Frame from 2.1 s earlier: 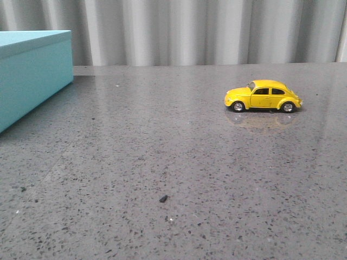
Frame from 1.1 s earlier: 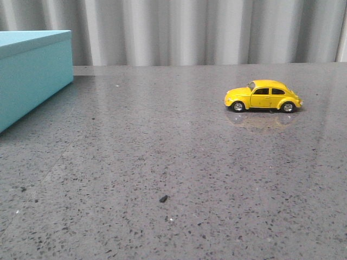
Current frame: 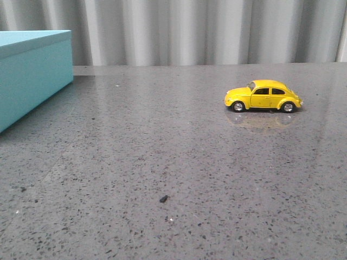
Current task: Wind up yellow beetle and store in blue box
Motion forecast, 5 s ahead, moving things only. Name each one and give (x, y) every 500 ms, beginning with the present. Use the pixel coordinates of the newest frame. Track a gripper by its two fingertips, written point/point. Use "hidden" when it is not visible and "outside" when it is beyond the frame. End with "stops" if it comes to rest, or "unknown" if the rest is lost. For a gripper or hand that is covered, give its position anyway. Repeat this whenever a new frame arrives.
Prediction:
robot's right gripper: outside outside outside outside outside outside outside outside (291, 36)/(291, 36) (252, 54)/(252, 54) (247, 70)/(247, 70)

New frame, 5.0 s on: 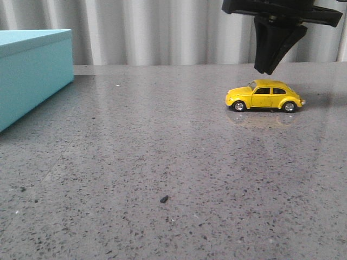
yellow toy beetle car: (264, 97) (260, 97) (296, 95) (332, 93) (279, 95) (148, 102) (68, 105) stops
robot's left gripper: outside outside outside outside outside outside outside outside outside outside (51, 36)/(55, 51)
robot's right gripper: (247, 70)/(247, 70) (246, 78)/(246, 78) (268, 80)/(268, 80) (311, 80)/(311, 80) (316, 14)/(316, 14) (317, 6)/(317, 6) outside outside outside outside outside

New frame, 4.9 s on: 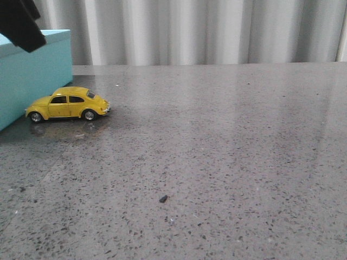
yellow toy beetle car: (68, 105) (68, 105) (68, 105) (68, 105) (70, 94) (75, 66) hidden hidden hidden hidden hidden
robot's left gripper: (48, 29)/(51, 44) (66, 64)/(65, 82) (77, 81)/(75, 101) (81, 94)/(79, 113) (82, 98)/(80, 112) (88, 63)/(86, 73) outside outside outside outside outside

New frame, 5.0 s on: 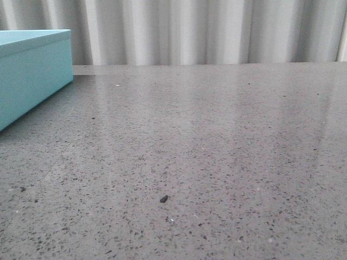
robot's left gripper: outside outside (8, 8)/(9, 8) outside outside outside outside outside outside outside outside

